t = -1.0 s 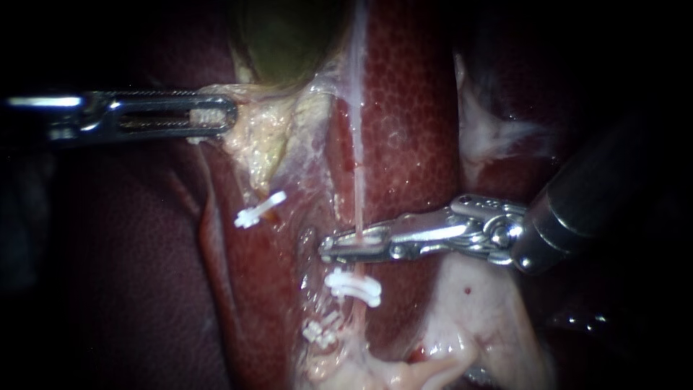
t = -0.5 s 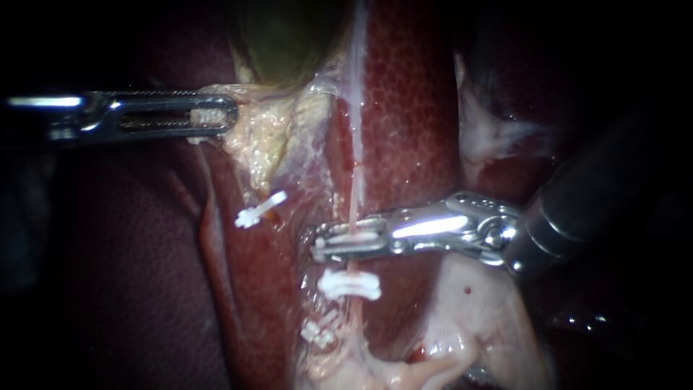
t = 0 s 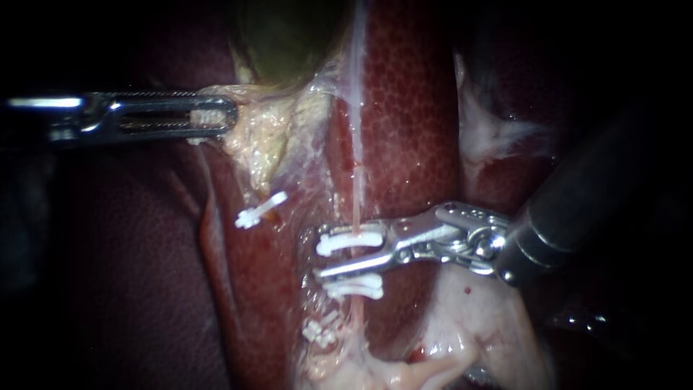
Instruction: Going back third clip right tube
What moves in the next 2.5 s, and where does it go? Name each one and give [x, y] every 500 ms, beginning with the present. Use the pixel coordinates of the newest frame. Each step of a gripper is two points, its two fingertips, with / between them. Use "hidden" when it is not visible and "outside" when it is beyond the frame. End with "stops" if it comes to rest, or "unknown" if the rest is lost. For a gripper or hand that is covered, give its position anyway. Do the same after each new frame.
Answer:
green gallbladder with pale neck: [277, 81] [277, 81] [277, 81] [277, 81] [282, 86] [292, 93]
white surgical clip: [260, 209] [260, 209] [260, 209] [260, 209] [277, 216] [303, 221]
left gripper: [237, 113]/[234, 120] [236, 113]/[233, 120] [235, 113]/[232, 120] [236, 113]/[233, 120] [253, 121]/[250, 129] [280, 137]/[277, 144]
right gripper: [319, 232]/[318, 275] [322, 236]/[322, 284] [365, 214]/[366, 267] [402, 194]/[406, 255] [413, 186]/[419, 251] [412, 186]/[417, 251]

